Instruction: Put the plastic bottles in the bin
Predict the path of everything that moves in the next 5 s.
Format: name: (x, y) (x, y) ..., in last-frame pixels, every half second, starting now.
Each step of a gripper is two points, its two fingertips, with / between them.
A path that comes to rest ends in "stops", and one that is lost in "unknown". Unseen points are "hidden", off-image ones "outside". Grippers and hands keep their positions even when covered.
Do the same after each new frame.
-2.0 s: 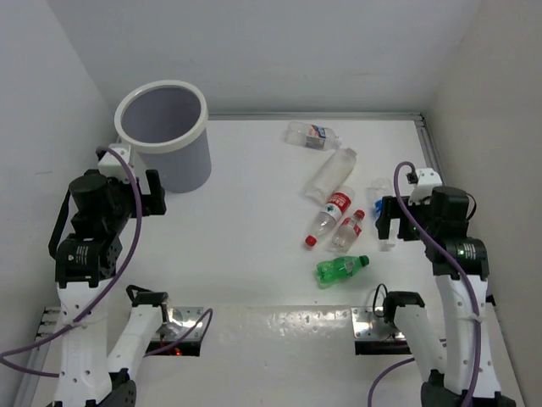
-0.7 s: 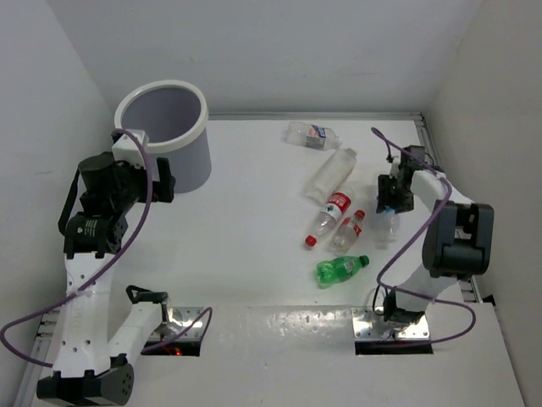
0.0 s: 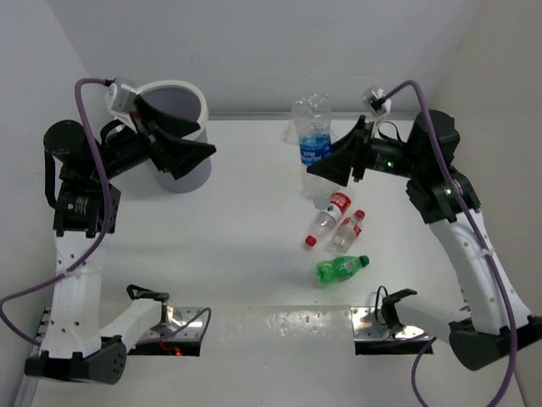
clear bottle with blue label: (315, 149) (263, 148) (250, 136) (237, 126) (203, 93) (146, 88) (159, 136) (170, 137) stops
large clear juice bottle with white cap: (331, 175) (331, 175) (331, 175) (331, 175) (331, 175) (331, 175) (331, 175) (331, 175) (331, 175) (330, 175) (329, 151)
robot's left gripper: (198, 125)/(213, 146) (217, 104)/(229, 118) (236, 106)/(241, 124) (242, 106)/(245, 118) (173, 31)/(191, 39) (113, 58)/(140, 56) (108, 80)/(144, 77) (111, 78)/(149, 75) (120, 81)/(157, 79) (123, 80)/(160, 78) (127, 74)/(163, 75)
robot's right gripper: (308, 164)/(313, 155) (260, 164)/(263, 156) (249, 160)/(254, 153) (240, 167)/(244, 158) (275, 128)/(294, 117) (312, 126)/(337, 120) (324, 139)/(352, 139) (335, 158)/(361, 169) (329, 158)/(352, 171) (326, 168)/(349, 180) (319, 161)/(340, 170)

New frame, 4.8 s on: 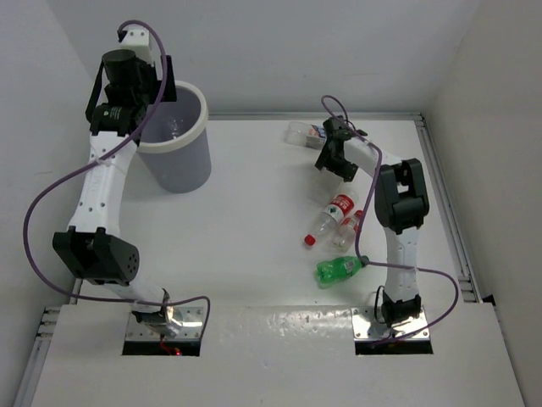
large clear juice bottle with white cap: (330, 176) (327, 124) (271, 150) (256, 151) (257, 146) (177, 82) (152, 101) (151, 133) (153, 138) stops
robot's left gripper: (130, 82)/(166, 82) (128, 40)/(164, 51) (231, 112)/(238, 130) (254, 128)/(254, 152) (257, 122)/(256, 142) (151, 25)/(180, 43) (127, 107)/(158, 110) (136, 97)/(168, 101) (150, 96)/(182, 100) (155, 100)/(186, 104) (150, 91)/(182, 97)
robot's right gripper: (325, 170)/(344, 179) (312, 124)/(329, 130) (262, 164)/(261, 146) (247, 165)/(243, 147) (247, 161)/(245, 143) (319, 104)/(332, 101) (320, 103)/(343, 96) (316, 135)/(327, 113) (314, 148)/(325, 127) (316, 150)/(325, 130) (319, 155)/(325, 143)

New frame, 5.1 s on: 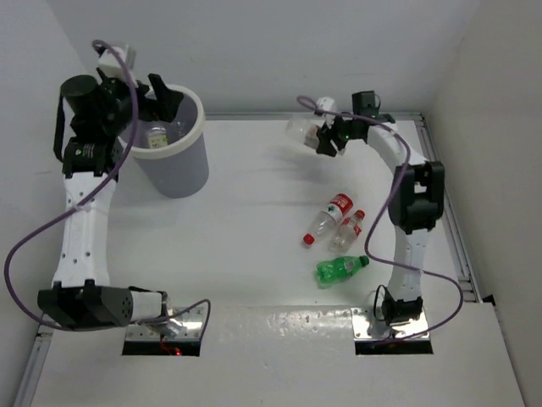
clear bottle with blue and orange label: (314, 136) (275, 134) (254, 139) (247, 146) (189, 83) (156, 99) (153, 144) (154, 146) (154, 146) hidden hidden
water bottle with red and white label: (331, 216) (331, 216) (331, 216) (331, 216) (331, 216) (331, 216) (331, 216) (331, 216) (326, 211) (292, 154) (255, 132)
robot's left gripper: (147, 86)/(179, 93) (225, 132)/(236, 145) (232, 114)/(238, 132) (237, 113)/(242, 124) (172, 53)/(189, 65) (129, 81)/(154, 82) (132, 103)/(164, 105) (144, 100)/(175, 105) (146, 101)/(176, 104) (150, 88)/(176, 98) (218, 119)/(231, 141)
robot's right gripper: (319, 149)/(326, 137) (289, 142)/(292, 130) (258, 155)/(258, 147) (247, 172)/(246, 163) (300, 129)/(306, 122) (336, 180)/(356, 166) (344, 241)/(346, 212) (339, 217)/(331, 193) (337, 216)/(331, 206) (315, 139)/(319, 128) (240, 158)/(240, 149)

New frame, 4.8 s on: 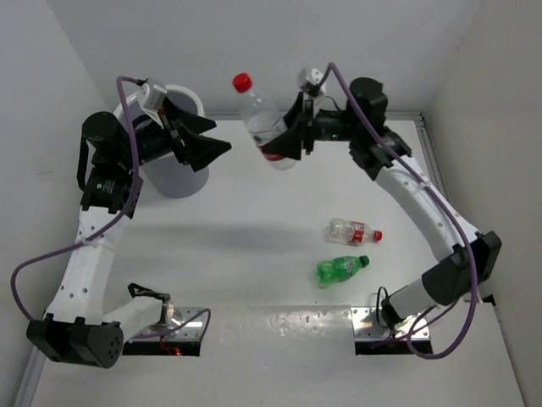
water bottle with red and white label: (266, 124) (234, 147) (204, 127) (175, 115) (168, 122) (178, 125) stops
small cola bottle with red cap: (353, 232) (353, 232) (353, 232) (353, 232) (353, 232) (354, 232) (334, 208) (292, 165) (264, 172) (258, 179) (257, 187)
robot's left gripper: (213, 122)/(227, 142) (220, 110)/(232, 132) (212, 106)/(218, 114) (134, 56)/(151, 59) (126, 82)/(161, 84) (89, 56)/(136, 62) (134, 92)/(169, 102) (197, 133)/(214, 167) (265, 182)/(259, 208) (283, 184)/(278, 202) (286, 187)/(281, 201)
robot's right gripper: (263, 146)/(264, 135) (220, 175)/(220, 166) (230, 169)/(233, 148) (314, 136)/(329, 122) (336, 197)/(351, 176) (346, 237)/(351, 212) (341, 223)/(343, 213) (279, 175)/(283, 172) (251, 165)/(252, 174) (248, 179)/(249, 187) (249, 186)/(250, 195)

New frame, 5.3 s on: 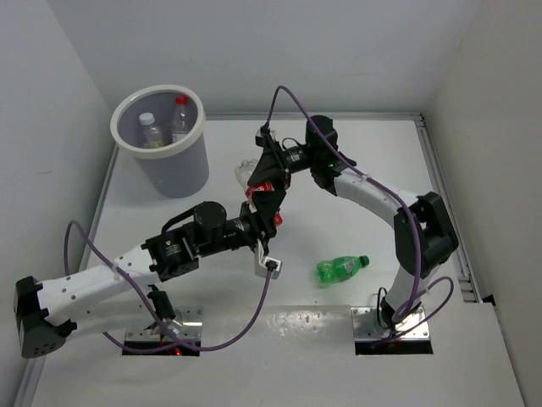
small cola bottle with red cap: (257, 191) (247, 174) hidden (167, 106) (174, 138) (174, 138) (174, 138) hidden hidden (174, 138) (174, 138)
green plastic bottle: (340, 269) (340, 269) (340, 269) (340, 269) (341, 269) (339, 263) (314, 206) (266, 149) (247, 147) (170, 68) (159, 115)
robot's left gripper: (284, 191)/(279, 206) (274, 174)/(275, 192) (146, 21)/(176, 31) (151, 82)/(172, 83) (147, 79)/(179, 79) (140, 83)/(174, 86) (180, 109)/(203, 122) (234, 127)/(242, 149) (250, 129)/(254, 142) (157, 51)/(177, 57) (139, 102)/(163, 103)
robot's right gripper: (249, 184)/(250, 199) (309, 126)/(307, 147) (352, 112)/(368, 115) (350, 192)/(367, 172) (356, 273)/(350, 243) (348, 281)/(338, 255) (312, 213)/(312, 198) (260, 164)/(258, 153) (244, 165)/(242, 156) (307, 145)/(318, 133) (357, 167)/(375, 158)

